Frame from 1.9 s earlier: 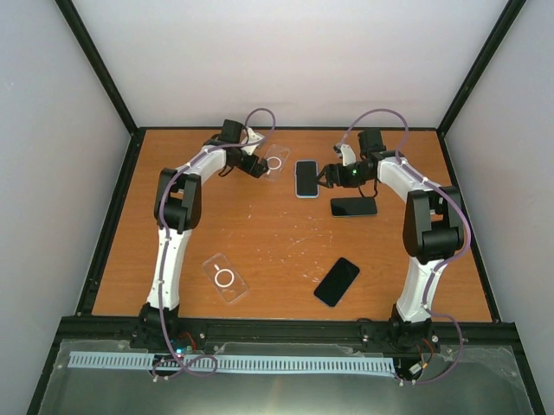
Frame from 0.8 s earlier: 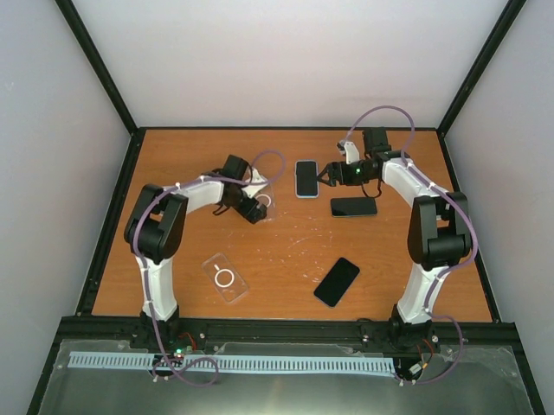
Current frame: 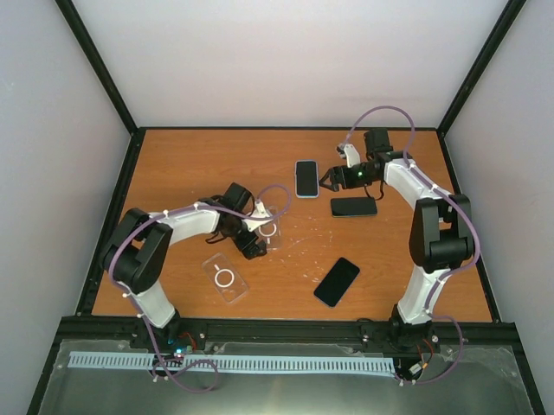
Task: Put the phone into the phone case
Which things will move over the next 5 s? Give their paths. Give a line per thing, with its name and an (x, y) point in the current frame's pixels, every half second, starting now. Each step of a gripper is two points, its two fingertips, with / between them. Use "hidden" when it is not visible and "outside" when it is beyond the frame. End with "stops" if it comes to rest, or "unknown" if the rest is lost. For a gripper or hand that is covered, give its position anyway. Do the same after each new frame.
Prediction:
black phone: (353, 207) (353, 207) (353, 207) (353, 207) (353, 207) (348, 209) (339, 212) (323, 217) (304, 226) (293, 228) (287, 226)
robot's left gripper: (250, 233)/(265, 254) (246, 215)/(262, 235) (249, 217)/(264, 237) (251, 222)/(265, 241) (251, 223)/(266, 242) (244, 216)/(260, 232) (236, 198)/(253, 210) (254, 198)/(265, 205) (277, 219)/(281, 222) (282, 224)/(283, 225) (283, 232)/(284, 232)
robot's right gripper: (320, 184)/(338, 181) (340, 197)/(360, 187) (349, 216)/(354, 191) (354, 215)/(351, 189) (355, 219)/(351, 197) (353, 221)/(349, 203) (347, 222)/(340, 203) (330, 226)/(319, 205) (313, 232)/(299, 212) (306, 235)/(290, 216) (300, 231)/(283, 213)

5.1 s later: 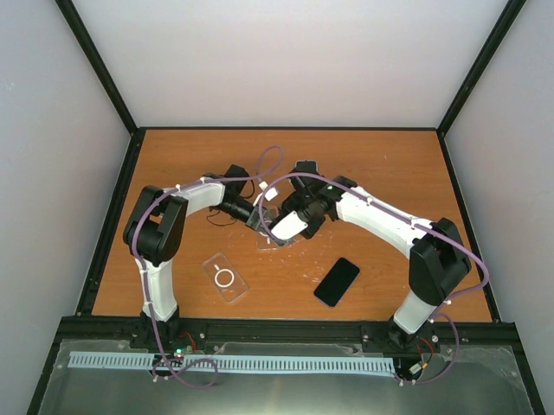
black phone: (285, 225) (275, 211) (259, 183) (253, 160) (251, 157) (251, 156) (262, 171) (268, 194) (270, 212) (270, 221) (269, 225)
robot's left gripper: (283, 232)/(283, 232) (268, 220)/(268, 220) (252, 193)/(253, 193) (249, 174)/(249, 174) (248, 171)/(248, 172) (248, 171)/(248, 172) (240, 169)/(250, 179) (228, 176)/(245, 195) (229, 195)/(240, 221) (242, 212)/(247, 239) (246, 217)/(249, 243)
robot's right gripper: (299, 231)/(282, 213) (291, 227)/(274, 199) (275, 201)/(278, 169) (269, 166)/(278, 157) (255, 150)/(259, 150) (251, 156)/(252, 156) (263, 167)/(264, 167) (269, 194)/(270, 194) (270, 212)/(271, 213) (270, 220)/(271, 220) (269, 224)/(269, 225)

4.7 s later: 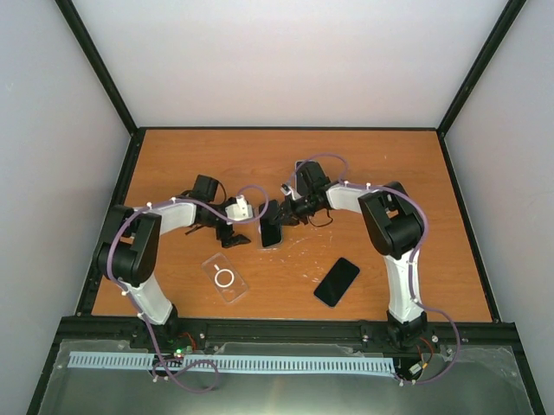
robot's left gripper: (245, 214)/(249, 241) (248, 218)/(251, 244) (252, 218)/(254, 244) (253, 218)/(255, 244) (256, 219)/(257, 246) (256, 219)/(257, 246) (256, 219)/(257, 246) (256, 220)/(257, 247) (255, 220)/(257, 248) (236, 215)/(243, 242) (227, 202)/(240, 227)
robot's right gripper: (270, 222)/(271, 222) (267, 225)/(268, 226) (265, 226)/(266, 227) (264, 227)/(268, 229) (263, 228)/(272, 230) (266, 225)/(277, 227) (279, 230)/(286, 230) (281, 238)/(282, 238) (280, 240)/(282, 240) (281, 241)/(283, 241) (280, 239)/(285, 237)

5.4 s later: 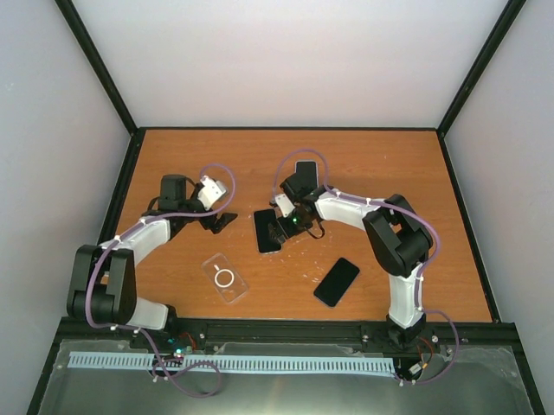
clear phone case with white ring: (267, 232) (264, 232) (253, 235) (248, 235) (251, 231) (248, 222) (247, 219) (247, 218) (248, 217) (254, 216) (263, 217)
black phone: (267, 231) (264, 231) (253, 234) (248, 235) (251, 231) (248, 222) (247, 219) (247, 218) (248, 217) (254, 216) (263, 218)
robot's left gripper: (218, 193)/(236, 215) (201, 184)/(223, 203) (186, 178)/(212, 193) (184, 180)/(210, 191) (203, 186)/(223, 196) (220, 200)/(229, 205) (227, 207)/(230, 209) (230, 209)/(231, 209) (229, 208)/(229, 208) (228, 203)/(228, 204) (241, 210)/(241, 213)
robot's right gripper: (270, 240)/(289, 230) (254, 243)/(277, 231) (241, 248)/(263, 229) (245, 246)/(260, 228) (253, 246)/(264, 225) (250, 232)/(260, 209) (250, 229)/(260, 205) (250, 229)/(260, 205) (249, 230)/(261, 202) (259, 204)/(273, 176) (268, 213)/(269, 191)

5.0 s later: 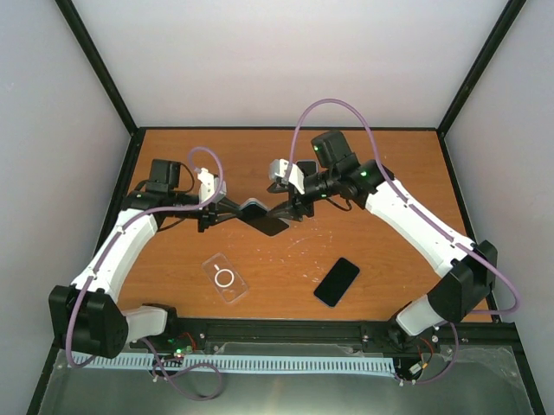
clear phone case with white ring: (263, 217) (264, 217) (264, 218) (264, 218) (264, 218) (264, 217) (267, 217) (268, 218) (279, 206) (292, 190) (312, 179)
black phone: (263, 218) (264, 218) (264, 218) (264, 218) (264, 218) (264, 217) (267, 218) (268, 219) (279, 207) (291, 191) (311, 180)
robot's left gripper: (241, 210)/(241, 213) (242, 210)/(242, 213) (243, 211)/(243, 214) (243, 211)/(243, 214) (243, 209)/(244, 213) (244, 206)/(244, 210) (245, 203)/(245, 211) (252, 198)/(252, 215) (257, 196)/(258, 212) (254, 183)/(259, 215) (255, 184)/(260, 214)
robot's right gripper: (268, 214)/(269, 192) (262, 217)/(263, 197) (257, 214)/(258, 200) (258, 207)/(259, 203) (263, 215)/(263, 212) (267, 224)/(268, 216) (269, 222)/(269, 220) (270, 225)/(270, 222) (270, 225)/(271, 222) (292, 198)/(293, 197) (328, 175)/(329, 175)

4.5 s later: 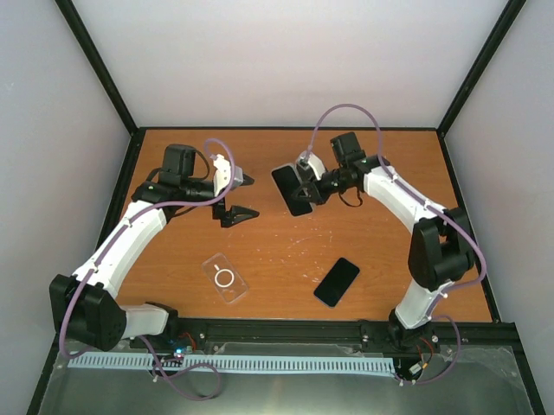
clear phone case with white ring: (293, 189) (313, 179) (330, 171) (330, 177) stops
black phone: (292, 190) (312, 179) (330, 171) (330, 177) stops
robot's left gripper: (254, 183)/(259, 214) (255, 184)/(260, 214) (256, 185)/(261, 213) (256, 185)/(261, 213) (255, 184)/(261, 213) (244, 179)/(256, 206) (220, 187)/(235, 213) (233, 233)/(231, 259) (236, 274)/(228, 287) (237, 273)/(231, 282) (244, 265)/(239, 274)
robot's right gripper: (293, 196)/(294, 195) (329, 175)/(331, 175) (329, 175)/(330, 176) (327, 179)/(330, 182) (325, 175)/(332, 181) (329, 171)/(345, 178) (334, 166)/(352, 169) (335, 189)/(352, 190) (338, 186)/(356, 182) (338, 187)/(357, 183) (336, 191)/(354, 188)

